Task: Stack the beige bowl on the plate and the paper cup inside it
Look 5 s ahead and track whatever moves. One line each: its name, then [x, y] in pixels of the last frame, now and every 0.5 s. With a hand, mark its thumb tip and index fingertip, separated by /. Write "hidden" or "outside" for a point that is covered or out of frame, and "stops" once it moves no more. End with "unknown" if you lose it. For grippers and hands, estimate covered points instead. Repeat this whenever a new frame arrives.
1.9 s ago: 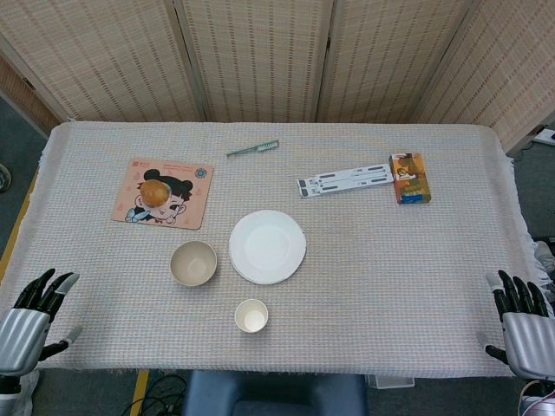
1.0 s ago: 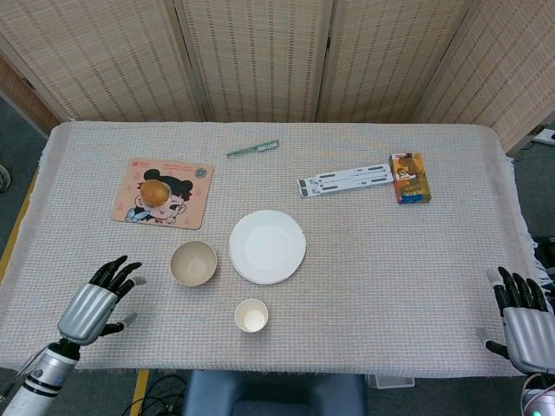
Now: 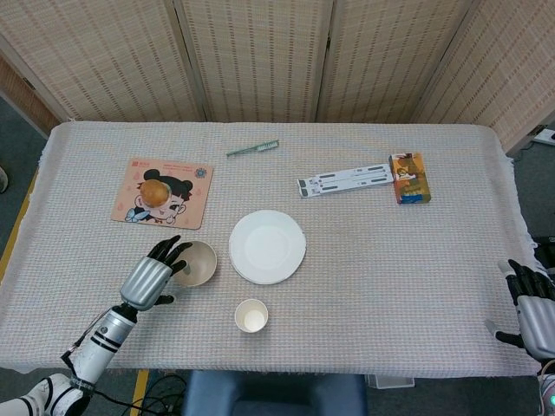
beige bowl: [193, 263] [193, 263] [195, 261] [192, 259] [210, 254] [232, 242] [252, 244] [265, 245] stops
left robot hand: [180, 292]/[188, 272] [184, 289]/[190, 275] [186, 285]/[189, 277] [187, 284]/[187, 277] [203, 279]/[205, 274] [223, 268]/[225, 261] [244, 269]/[247, 262] [258, 270]/[262, 263] [258, 267]/[263, 261] stops
right robot hand: [487, 322]/[499, 262] [492, 319]/[507, 260] [496, 316]/[512, 258] [493, 315]/[509, 257] [493, 317]/[510, 257] [500, 314]/[518, 256] [507, 312]/[526, 254] [515, 314]/[536, 254] stops

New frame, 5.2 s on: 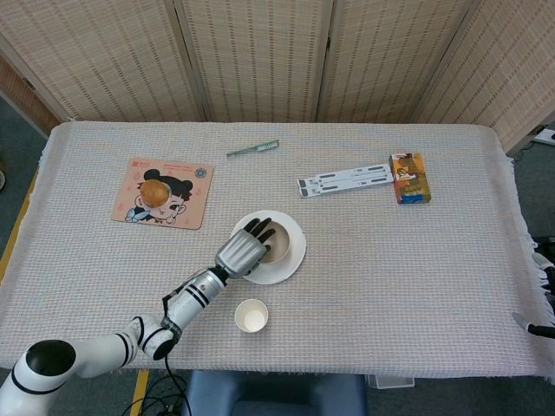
left robot hand: [258, 265]/[264, 259] [260, 264]/[270, 254] [248, 272]/[268, 247] [220, 280]/[239, 244] [209, 310]/[229, 269] [211, 330]/[232, 289] [216, 333]/[238, 293] [223, 334]/[245, 294] [229, 334]/[252, 296] [234, 333]/[258, 296] [234, 329]/[258, 294]
right robot hand: [513, 314]/[533, 254] [512, 314]/[533, 254] [511, 315]/[531, 255] [506, 315]/[524, 257] [502, 318]/[517, 258] [499, 320]/[514, 259] [497, 323]/[511, 261] stops

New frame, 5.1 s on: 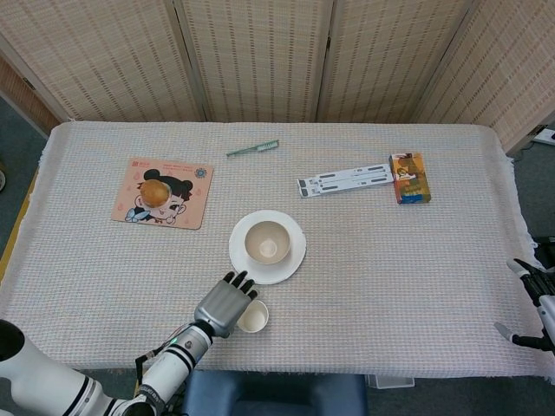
white paper cup: [252, 315] [253, 317] [252, 318] [252, 320] [252, 326] [251, 315] [237, 280] [240, 259] [248, 243] [254, 235] [259, 243]
left robot hand: [234, 328]/[258, 294] [237, 330]/[259, 299] [237, 329]/[258, 299] [238, 331]/[258, 302] [238, 333]/[259, 307] [236, 325]/[255, 296] [223, 292]/[239, 261] [227, 274]/[241, 241] [235, 256]/[247, 224] [241, 247]/[253, 216] [245, 253]/[258, 223]
right robot hand: [494, 323]/[507, 261] [494, 324]/[506, 261] [494, 323]/[505, 261] [493, 324]/[504, 262] [494, 324]/[506, 261] [495, 322]/[508, 260] [497, 317]/[511, 258] [500, 312]/[516, 253] [505, 309]/[523, 252] [510, 308]/[529, 250] [510, 308]/[529, 250]

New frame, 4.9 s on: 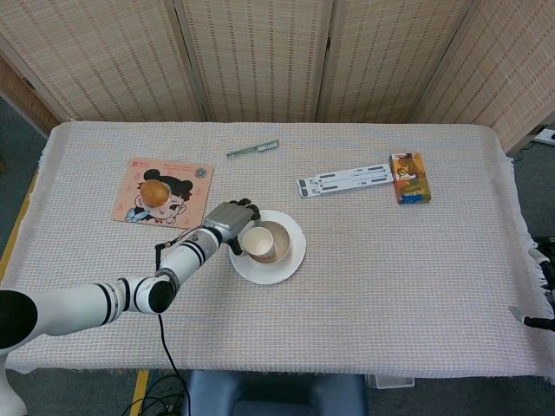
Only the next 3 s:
white paper cup: [258, 243] [263, 242] [267, 242] [273, 241] [270, 240] stops
left robot hand: [245, 253]/[258, 223] [251, 254]/[262, 224] [255, 254]/[267, 224] [259, 253]/[272, 223] [259, 251]/[273, 221] [256, 249]/[270, 218] [227, 252]/[243, 208]

